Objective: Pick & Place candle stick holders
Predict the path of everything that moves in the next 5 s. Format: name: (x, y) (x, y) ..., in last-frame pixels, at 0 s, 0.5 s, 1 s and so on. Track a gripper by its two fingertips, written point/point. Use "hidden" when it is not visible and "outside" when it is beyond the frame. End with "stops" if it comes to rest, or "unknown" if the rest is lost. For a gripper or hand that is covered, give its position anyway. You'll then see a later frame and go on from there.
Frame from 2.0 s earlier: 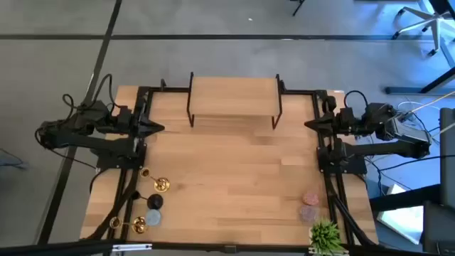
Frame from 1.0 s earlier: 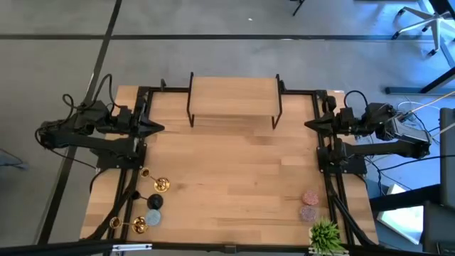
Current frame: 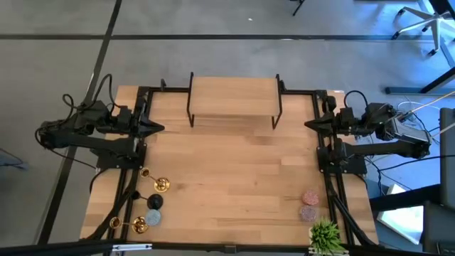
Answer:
robot's left gripper: (166, 128)/(166, 128) (166, 128)/(166, 128) (164, 124)/(164, 124) (108, 81)/(108, 81) (158, 95)/(158, 95) (160, 120)/(160, 120) (138, 152)/(139, 153) (133, 163)/(135, 167) (154, 163)/(155, 168) (149, 161)/(151, 166) (146, 157)/(151, 159)
robot's right gripper: (304, 124)/(304, 124) (309, 120)/(309, 120) (311, 115)/(311, 115) (309, 102)/(309, 102) (301, 105)/(301, 105) (293, 117)/(293, 117) (287, 125)/(287, 125) (284, 126)/(284, 126) (283, 129)/(283, 128) (281, 128)/(282, 126) (278, 130)/(280, 127)

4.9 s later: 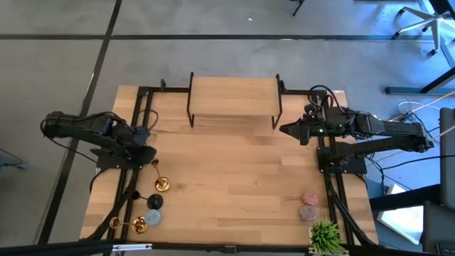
robot's left gripper: (147, 157)/(152, 160) (146, 158)/(150, 160) (146, 157)/(150, 160) (149, 142)/(151, 148) (146, 155)/(145, 158) (147, 173)/(146, 178) (155, 167)/(154, 173) (157, 138)/(158, 144) (155, 112)/(158, 115) stops
robot's right gripper: (279, 129)/(280, 127) (278, 130)/(280, 128) (278, 129)/(280, 127) (278, 127)/(280, 125) (278, 126)/(279, 124) (278, 128)/(279, 126) (273, 131)/(275, 129) (241, 138)/(242, 135) (199, 156)/(200, 151) (177, 170)/(177, 164) (165, 176)/(165, 169)

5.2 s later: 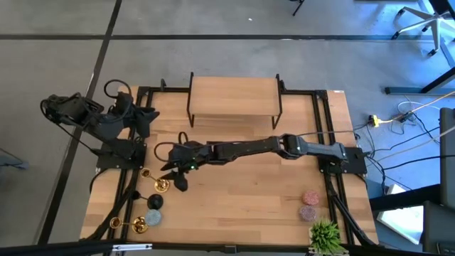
gold candlestick holder: (154, 179) (154, 179) (154, 179) (154, 179) (154, 179) (154, 179) (154, 179) (154, 180) (159, 179) (173, 171) (194, 164)
robot's left gripper: (157, 110)/(161, 113) (157, 118)/(161, 121) (137, 140)/(142, 141) (130, 161)/(136, 161) (137, 179)/(143, 178) (145, 179)/(151, 178) (151, 179)/(157, 178) (151, 183)/(156, 182) (158, 181)/(159, 181) (173, 173)/(173, 173) (198, 164)/(198, 164)
robot's right gripper: (161, 179)/(161, 170) (160, 179)/(161, 169) (169, 182)/(170, 172) (172, 181)/(173, 172) (188, 181)/(189, 171) (189, 182)/(190, 172) (189, 184)/(190, 174) (190, 184)/(190, 174) (195, 184)/(196, 174) (201, 169)/(202, 158) (213, 164)/(212, 152)

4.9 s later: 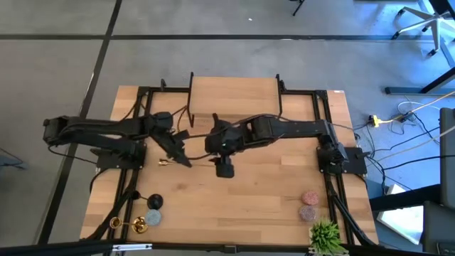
gold candlestick holder: (191, 164) (206, 161) (211, 152) (211, 152) (212, 151) (212, 150) (217, 142) (202, 122) (193, 130) (186, 145) (196, 144)
robot's left gripper: (193, 166)/(193, 166) (205, 162)/(205, 162) (210, 154)/(209, 154) (209, 154)/(209, 154) (210, 153)/(210, 153) (214, 140)/(214, 140) (210, 102)/(211, 101) (191, 93)/(193, 93) (185, 96)/(187, 96) (181, 97)/(184, 97) (181, 97)/(184, 97)
robot's right gripper: (210, 161)/(210, 149) (214, 161)/(213, 149) (214, 157)/(214, 146) (217, 152)/(218, 147) (219, 151)/(219, 150) (220, 152)/(220, 151) (210, 150)/(210, 149) (202, 126)/(202, 125) (196, 140)/(197, 139) (190, 156)/(190, 156) (193, 165)/(193, 164)

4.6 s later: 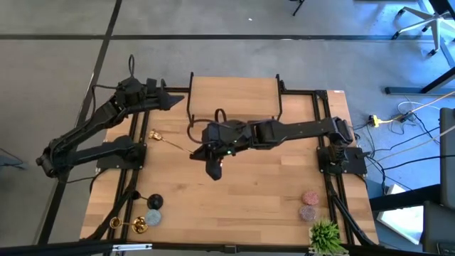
gold candlestick holder: (185, 148) (199, 143) (213, 139) (227, 129) (237, 117) (237, 117) (237, 117) (235, 117) (231, 105) (226, 93) (217, 78)
robot's left gripper: (181, 97)/(184, 97) (181, 97)/(184, 97) (181, 98)/(184, 98) (188, 100)/(191, 102) (221, 109)/(222, 111) (239, 108)/(239, 112) (242, 114)/(242, 115) (240, 114)/(240, 114) (230, 101)/(230, 101) (227, 87)/(227, 88) (219, 76)/(220, 76)
robot's right gripper: (190, 157)/(190, 156) (193, 166)/(193, 165) (208, 154)/(208, 154) (232, 127)/(233, 126) (233, 124)/(234, 124) (234, 124)/(234, 124) (234, 124)/(234, 124) (232, 127)/(234, 123) (237, 125)/(237, 119) (243, 132)/(240, 125) (267, 124)/(270, 117)

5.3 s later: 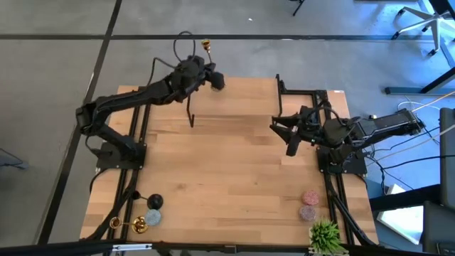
gold candlestick holder: (212, 66) (208, 62) (205, 60) (203, 60) (203, 60) (203, 61) (202, 65) stops
robot's left gripper: (214, 63)/(214, 63) (211, 59)/(212, 59) (205, 57)/(206, 58) (204, 58)/(204, 58) (203, 59)/(204, 59) (204, 60)/(205, 60) (203, 66)/(205, 67) (196, 65)/(202, 66) (195, 71)/(204, 73) (213, 93)/(220, 94) (224, 126)/(228, 130)

